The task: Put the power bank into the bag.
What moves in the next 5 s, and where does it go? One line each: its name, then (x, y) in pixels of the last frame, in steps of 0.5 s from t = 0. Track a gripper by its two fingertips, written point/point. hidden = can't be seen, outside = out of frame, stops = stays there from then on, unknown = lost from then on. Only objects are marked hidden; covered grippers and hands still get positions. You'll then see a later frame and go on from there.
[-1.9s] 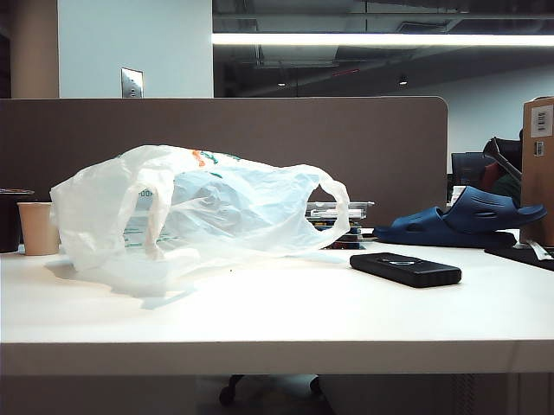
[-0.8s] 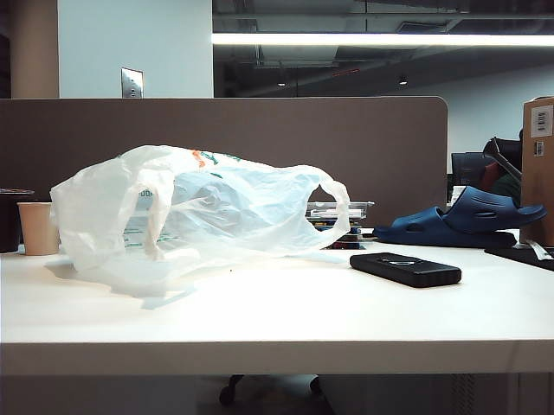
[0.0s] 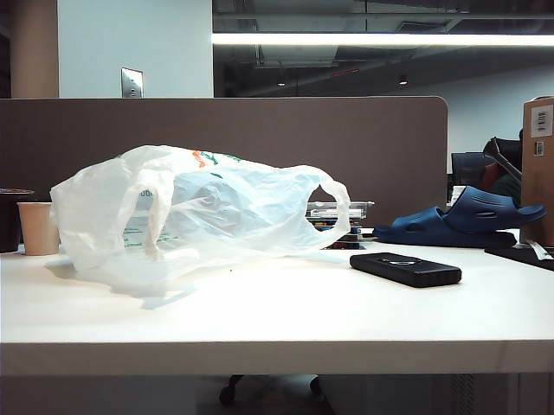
robot's right gripper: outside outside outside outside outside outside (453, 64)/(469, 70) (427, 101)/(463, 113) (382, 124)/(430, 139) (378, 165)/(427, 179) (369, 210)/(418, 220)

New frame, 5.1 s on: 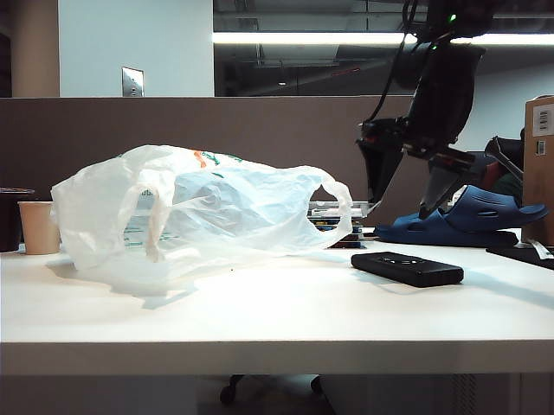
black power bank: (406, 270) (406, 270) (406, 270) (406, 270) (406, 270) (407, 269) (411, 268) (412, 263) (401, 247) (379, 244) (354, 241)
robot's left gripper: outside outside outside outside outside outside outside outside outside (2, 67)/(28, 41) (55, 73)/(82, 51)
robot's right gripper: (367, 212)/(416, 222) (367, 241)/(415, 246) (360, 255)/(407, 256) (364, 272)/(412, 270) (367, 279)/(414, 276) (374, 279)/(410, 276) (375, 279)/(411, 276) (379, 266)/(415, 265) (366, 251)/(403, 252) (343, 248)/(380, 249) (314, 244)/(351, 248)

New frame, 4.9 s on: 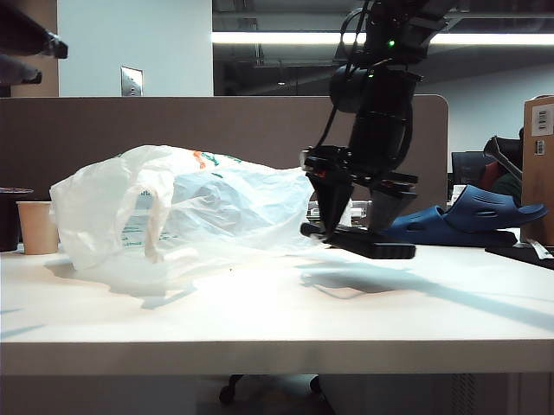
black power bank: (357, 241) (344, 239) (344, 239) (322, 231) (295, 219) (277, 225) (253, 226) (234, 223) (215, 208) (200, 218) (197, 217)
robot's left gripper: (47, 79)/(74, 57) (75, 23)/outside (133, 49)/(155, 28) (173, 121)/(207, 105) (176, 123)/(212, 113) (176, 123)/(212, 113) (175, 121)/(212, 111) (163, 64)/(200, 50) (159, 70)/(196, 55) (156, 58)/(194, 42) (150, 32)/(188, 14)
robot's right gripper: (320, 246)/(358, 248) (309, 243)/(346, 246) (309, 243)/(346, 246) (290, 235)/(327, 240) (256, 213)/(292, 222) (240, 224)/(277, 233) (216, 213)/(251, 226) (198, 217)/(233, 232) (180, 184)/(213, 203) (169, 208)/(201, 228) (173, 191)/(202, 216)

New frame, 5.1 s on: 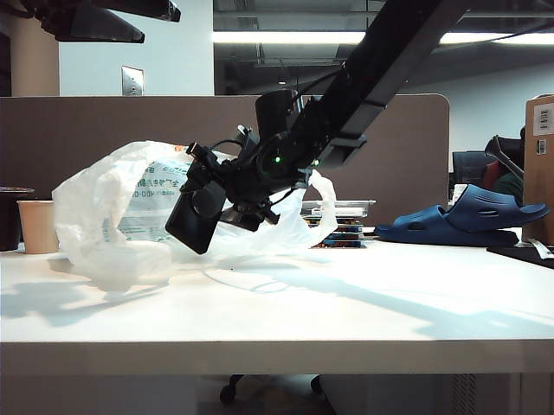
black power bank: (197, 216) (204, 227) (203, 228) (196, 248) (193, 256) stops
robot's left gripper: (149, 31)/(187, 11) (147, 23)/(186, 0) (147, 24)/outside (147, 24)/outside outside outside (49, 3)/outside outside outside outside outside
robot's right gripper: (174, 194)/(203, 219) (185, 204)/(212, 231) (182, 207)/(216, 243) (180, 209)/(212, 246) (177, 200)/(192, 221) (217, 205)/(219, 206) (251, 168)/(252, 168) (319, 134)/(319, 134) (420, 73)/(421, 73) (442, 55)/(443, 55) (474, 19)/(475, 19)

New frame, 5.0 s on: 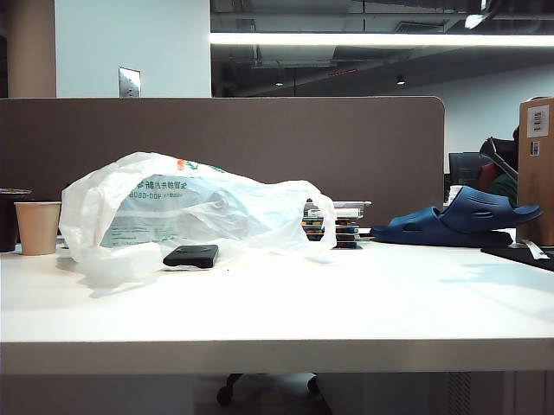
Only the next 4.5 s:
robot's right gripper: (477, 18)/(478, 18) (542, 54)/(543, 54) outside outside outside outside outside outside outside outside

